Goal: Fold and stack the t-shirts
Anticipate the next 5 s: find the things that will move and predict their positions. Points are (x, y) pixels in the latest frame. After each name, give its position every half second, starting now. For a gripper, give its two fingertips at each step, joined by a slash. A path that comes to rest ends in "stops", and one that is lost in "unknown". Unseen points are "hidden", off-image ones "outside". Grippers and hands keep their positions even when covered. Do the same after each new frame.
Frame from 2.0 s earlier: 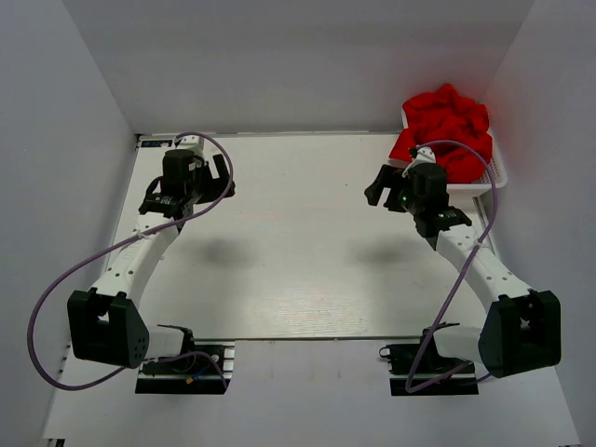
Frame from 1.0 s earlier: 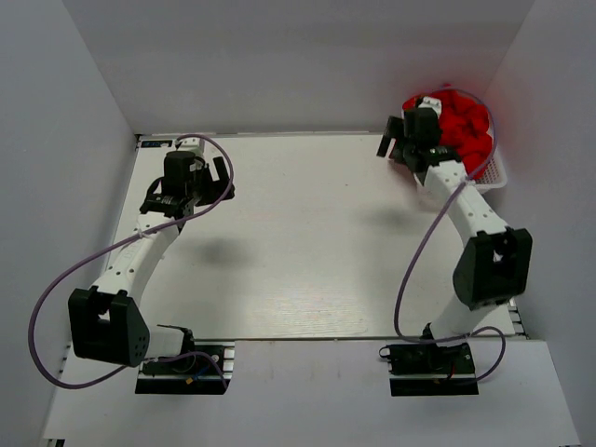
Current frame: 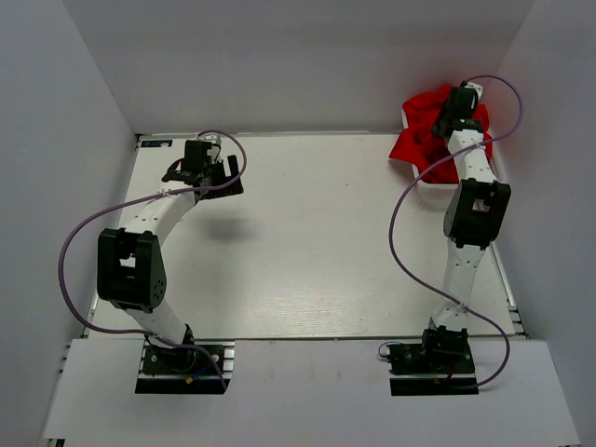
red t-shirt: (447, 125) (448, 123) (458, 113) (469, 87) (383, 76) (318, 156) (300, 200) stops
robot's left gripper: (214, 194)/(242, 189) (214, 193)/(242, 188) (214, 187)/(241, 183) (213, 184)/(241, 181) (208, 174)/(237, 170) (187, 177)/(218, 169) (190, 191)/(221, 183) (193, 194)/(223, 187) (217, 201)/(245, 197) (256, 214)/(281, 215) (266, 220)/(270, 220)
robot's right gripper: (438, 130)/(446, 133) (449, 121)/(449, 121) (514, 37)/(514, 37) outside outside (326, 59)/(326, 59) (302, 188)/(323, 185) (359, 155)/(390, 158) (353, 167)/(384, 168) (316, 186)/(342, 183) (308, 192)/(327, 190)

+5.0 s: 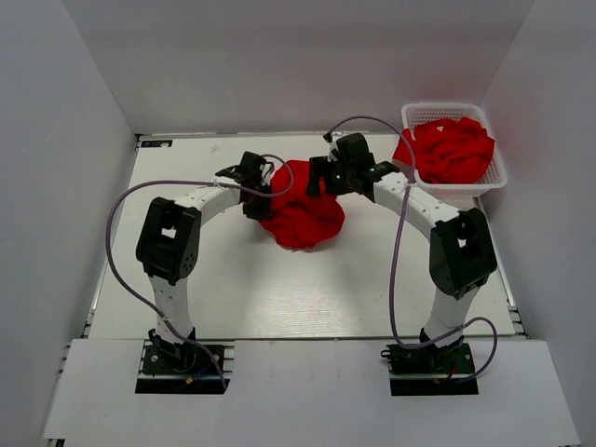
red t-shirt: (298, 204) (300, 200) (304, 182) (310, 156) (310, 183) (293, 208) stops
robot's left gripper: (265, 220)/(271, 220) (255, 204)/(255, 204) (214, 145)/(214, 145) (166, 101)/(166, 101) (147, 94)/(147, 94) (210, 180)/(213, 180) (193, 163)/(221, 159) (190, 184)/(220, 178) (212, 269)/(242, 263) (217, 302)/(246, 294) (236, 304)/(236, 304)
robot's right gripper: (307, 192)/(328, 189) (331, 184)/(331, 184) (411, 129)/(411, 129) (463, 104)/(463, 104) (462, 101)/(462, 101) (347, 146)/(352, 145) (334, 141)/(360, 137) (341, 157)/(367, 155) (359, 205)/(387, 208) (364, 213)/(392, 218) (365, 215)/(394, 219)

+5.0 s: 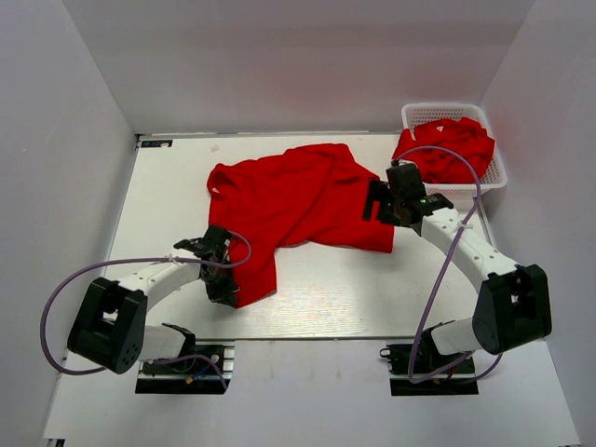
red t-shirt: (291, 210) (292, 208) (292, 207) (292, 207) (292, 206) (301, 185) (294, 147) (286, 147) (284, 193) (290, 239) (285, 219)
robot's left gripper: (236, 304)/(236, 304) (235, 272)/(235, 272) (234, 272)/(234, 272) (234, 272)/(234, 272) (234, 271)/(234, 271) (220, 176)/(220, 176) (125, 69)/(125, 69) (18, 12)/(18, 12) outside (181, 79)/(181, 79) (199, 143)/(199, 143)
robot's right gripper: (365, 215)/(394, 219) (372, 220)/(401, 226) (380, 240)/(407, 250) (374, 239)/(400, 252) (384, 246)/(384, 246) (396, 201)/(396, 201) (454, 112)/(454, 112) (523, 81)/(523, 81) (544, 103)/(544, 103) (410, 162)/(410, 162) (372, 154)/(372, 154)

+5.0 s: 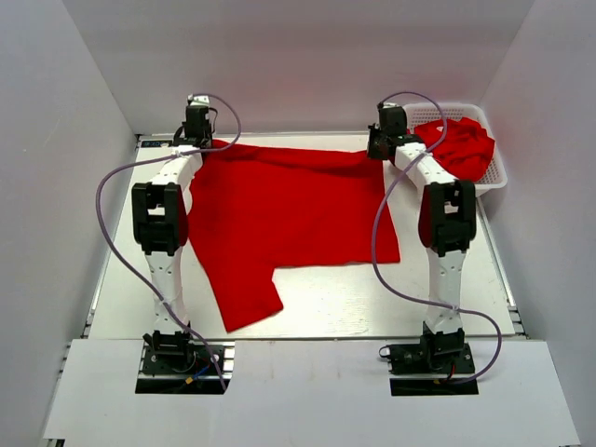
robot's left gripper: (199, 143)/(199, 143) (208, 141)/(208, 141) (201, 160)/(201, 160) (201, 194)/(201, 194) (208, 225)/(208, 225) (190, 231)/(218, 221) (207, 189)/(232, 181) (215, 180)/(238, 173) (211, 172)/(234, 165) (183, 178)/(212, 169) (202, 288)/(231, 277)
robot's right gripper: (372, 154)/(372, 154) (370, 142)/(370, 142) (375, 143)/(375, 143) (381, 154)/(381, 154) (385, 180)/(385, 180) (372, 180)/(398, 180) (351, 171)/(374, 172) (346, 170)/(369, 173) (343, 161)/(365, 163) (353, 153)/(379, 155) (373, 225)/(400, 232)

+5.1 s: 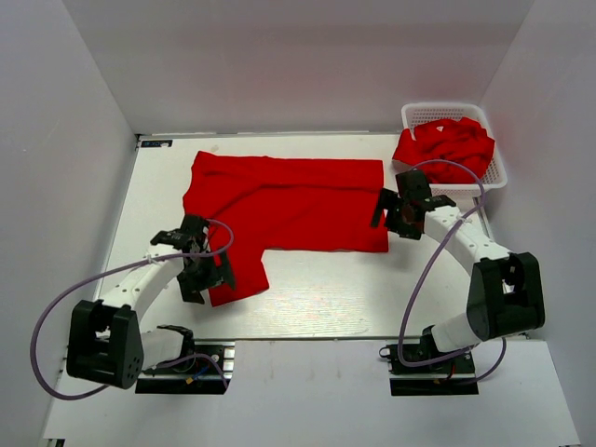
red t-shirt: (278, 212) (278, 212) (278, 212) (279, 212) (280, 210) (280, 210) (281, 209) (284, 203) (285, 194) (285, 189) (285, 188)
robot's left gripper: (205, 301)/(234, 289) (204, 306)/(232, 292) (212, 307)/(222, 302) (221, 301)/(221, 301) (220, 277)/(220, 277) (220, 276)/(220, 276) (220, 266)/(220, 266) (221, 213)/(221, 213) (219, 174)/(219, 174) (213, 150)/(213, 150) (218, 154)/(218, 154)
robot's right gripper: (373, 226)/(400, 234) (374, 225)/(401, 234) (376, 227)/(404, 236) (377, 228)/(404, 236) (371, 239)/(397, 248) (373, 244)/(393, 253) (384, 250)/(384, 250) (380, 227)/(380, 227) (378, 199)/(378, 199) (380, 185)/(380, 185) (379, 183)/(379, 183)

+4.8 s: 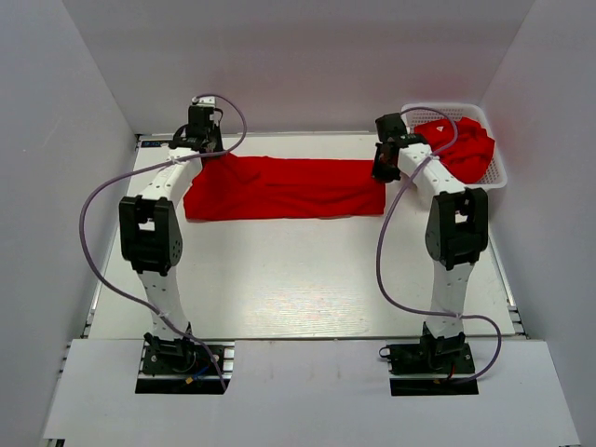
red t-shirt: (285, 187) (285, 188) (285, 188) (285, 188) (298, 194) (303, 213) (299, 218) stops
robot's left gripper: (214, 151)/(214, 151) (207, 152)/(229, 150) (200, 161)/(227, 157) (212, 201)/(237, 194) (225, 164)/(247, 156) (280, 151)/(298, 144) (285, 152)/(304, 146) (244, 130)/(272, 126) (226, 276)/(255, 271) (237, 300)/(267, 300) (244, 293)/(273, 296)
robot's right gripper: (380, 181)/(380, 181) (368, 178)/(389, 181) (353, 165)/(379, 167) (339, 170)/(363, 170) (340, 203)/(363, 205) (301, 280)/(320, 270) (286, 282)/(304, 268) (306, 252)/(333, 241) (331, 277)/(359, 274) (328, 290)/(357, 288) (325, 295)/(354, 292)

